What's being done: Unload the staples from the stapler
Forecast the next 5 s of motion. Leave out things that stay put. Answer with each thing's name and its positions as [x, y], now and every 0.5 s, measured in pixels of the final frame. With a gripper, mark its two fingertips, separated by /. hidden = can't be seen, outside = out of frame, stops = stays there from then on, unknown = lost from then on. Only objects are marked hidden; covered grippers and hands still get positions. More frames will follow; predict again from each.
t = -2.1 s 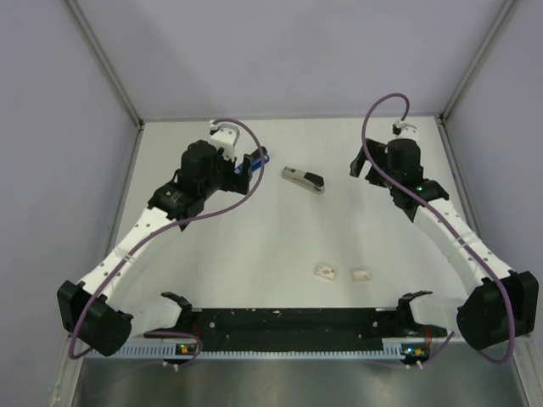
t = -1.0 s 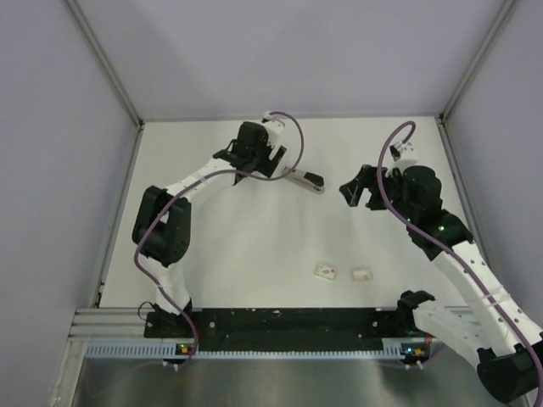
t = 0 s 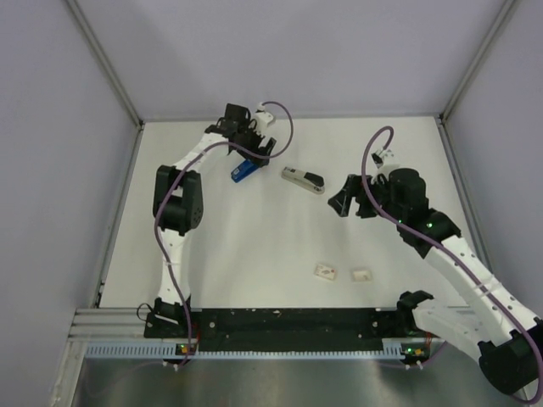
blue stapler: [251, 165] [251, 165] [249, 165] [252, 166] [257, 167] [276, 237] [279, 248] [281, 248] [281, 252] stops
robot's left gripper: [250, 149]/[267, 162] [250, 151]/[265, 164] [253, 156]/[259, 160] [250, 156]/[256, 160] [261, 153]/[267, 158] [288, 226]/[289, 232] [290, 236]/[289, 244] [293, 236]/[292, 243] [295, 240]/[293, 247] stops
robot's right gripper: [329, 201]/[355, 199] [328, 203]/[353, 201] [327, 203]/[352, 200] [325, 204]/[350, 201] [319, 211]/[342, 205] [310, 231]/[325, 213] [310, 244]/[317, 224] [300, 250]/[305, 232] [299, 242]/[303, 228] [295, 243]/[297, 231] [295, 241]/[296, 233]

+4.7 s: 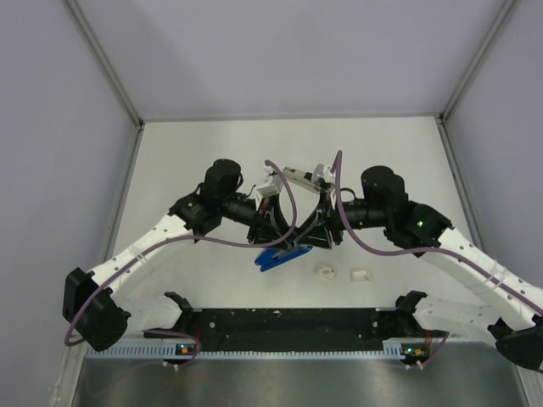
blue stapler: [282, 253] [281, 253] [280, 251] [280, 247] [282, 241] [277, 235] [262, 229] [248, 228] [241, 230] [236, 235] [233, 236]
robot's left gripper: [295, 240]/[293, 247] [295, 240]/[293, 247] [295, 238]/[293, 245] [298, 228]/[297, 236] [298, 216]/[298, 225] [290, 200]/[293, 208] [266, 176]/[271, 182] [248, 168]/[254, 172] [234, 176]/[242, 177] [228, 181]/[236, 180] [227, 183]/[236, 182]
robot's right gripper: [295, 240]/[297, 232] [294, 241]/[296, 233] [294, 240]/[296, 233] [299, 243]/[300, 238] [303, 250]/[304, 248] [297, 247]/[298, 245] [283, 257]/[284, 255] [266, 265]/[266, 263] [254, 270]/[255, 269] [247, 274]/[249, 273] [242, 275]/[243, 275]

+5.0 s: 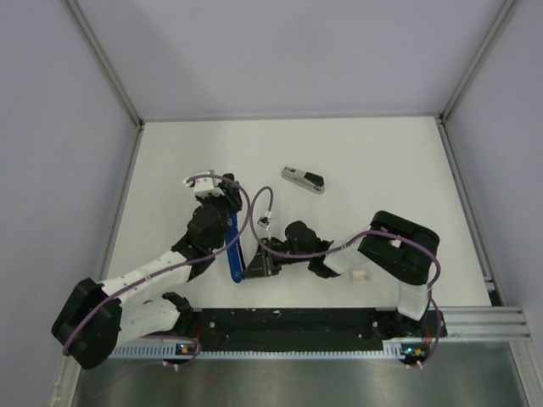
blue stapler: [233, 236] [232, 237] [230, 239] [228, 239] [234, 228] [240, 219] [245, 213] [252, 213] [259, 214] [256, 210] [239, 193]
robot's left gripper: [227, 184]/[236, 182] [227, 186]/[237, 184] [226, 189]/[236, 187] [226, 189]/[236, 188] [230, 186]/[239, 185] [222, 177]/[232, 177] [229, 181]/[238, 181] [237, 190]/[245, 190] [252, 200]/[260, 201] [251, 202]/[259, 203] [235, 171]/[243, 172]
robot's right gripper: [241, 275]/[243, 275] [240, 277]/[241, 277] [236, 276]/[239, 276] [233, 274]/[238, 274] [239, 268]/[245, 266] [247, 262]/[254, 258] [259, 246]/[264, 244] [259, 235]/[264, 235] [264, 215]/[270, 213] [271, 210]/[279, 207] [292, 221]/[302, 218]

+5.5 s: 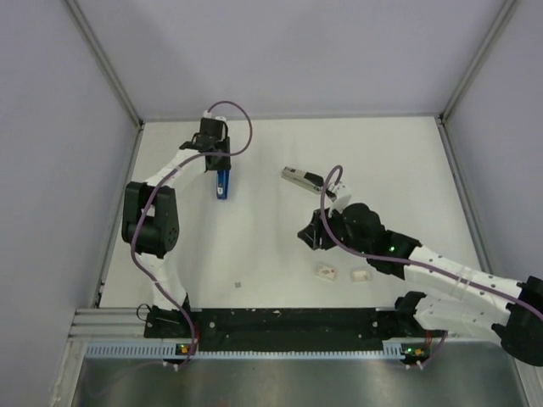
grey and black stapler: [303, 180] [303, 180] [303, 180] [303, 180] [303, 180] [303, 180] [303, 180] [303, 180] [303, 183] [295, 190] [286, 199]
robot's left gripper: [218, 166]/[226, 166] [214, 171]/[222, 171] [205, 159]/[231, 160] [255, 135]/[276, 150] [296, 145]/[305, 169] [311, 153]/[314, 177] [310, 164]/[311, 187] [311, 173]/[310, 194] [309, 179]/[309, 187] [302, 180]/[304, 187] [285, 192]/[289, 198]
robot's right gripper: [299, 233]/[309, 230] [302, 237]/[311, 233] [303, 239]/[314, 234] [316, 237]/[330, 229] [328, 248]/[342, 235] [328, 254]/[342, 240] [326, 256]/[340, 242] [324, 257]/[339, 243] [324, 257]/[339, 243] [323, 258]/[338, 245] [320, 250]/[337, 242]

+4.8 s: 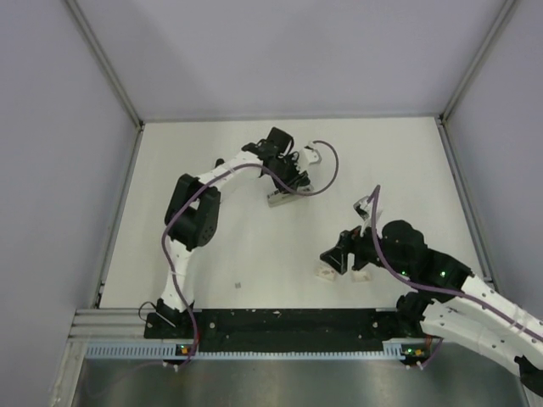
grey and black stapler: [290, 193] [286, 219] [291, 248] [297, 266] [299, 266] [298, 265] [297, 262] [293, 257] [286, 246] [275, 224] [273, 216]
robot's left gripper: [292, 186]/[295, 192] [283, 212]/[287, 218] [296, 240]/[298, 246] [302, 258]/[302, 265] [305, 258]/[304, 266] [308, 259]/[307, 267] [309, 255]/[308, 263] [308, 243]/[308, 252] [301, 228]/[303, 237] [284, 187]/[289, 194] [280, 182]/[286, 187]
robot's right gripper: [321, 255]/[337, 245] [315, 242]/[331, 233] [311, 250]/[321, 238] [318, 254]/[325, 239] [316, 263]/[321, 248] [316, 263]/[317, 257] [316, 262]/[316, 261] [315, 262]/[316, 261] [311, 269]/[311, 267] [291, 277]/[291, 277] [283, 269]/[283, 269]

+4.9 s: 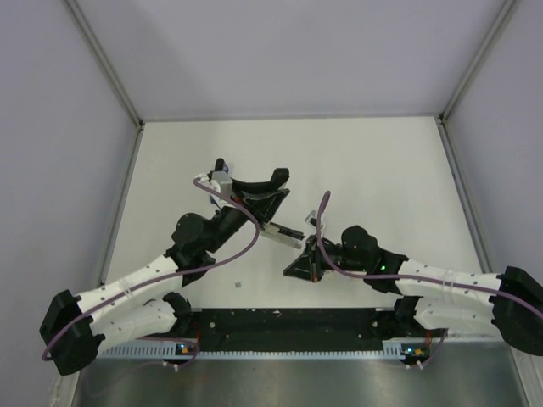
grey and black stapler: [274, 215] [269, 218] [266, 219] [264, 223] [259, 220] [261, 218] [263, 159] hidden [249, 156] [247, 172] [247, 176]
robot's left gripper: [281, 182]/[287, 187] [276, 184]/[283, 190] [274, 185]/[281, 190] [275, 183]/[283, 187] [276, 180]/[284, 184] [278, 178]/[286, 182] [256, 142]/[265, 145] [258, 124]/[267, 126] [242, 149]/[249, 150] [244, 168]/[251, 169] [233, 171]/[258, 173]
robot's right gripper: [283, 272]/[283, 272] [290, 240]/[290, 240] [277, 227]/[277, 227] [259, 230]/[260, 230] [257, 234]/[257, 234] [260, 233]/[260, 233] [293, 220]/[293, 220] [304, 242]/[304, 242] [301, 248]/[301, 248] [301, 252]/[301, 252] [305, 255]/[315, 250]

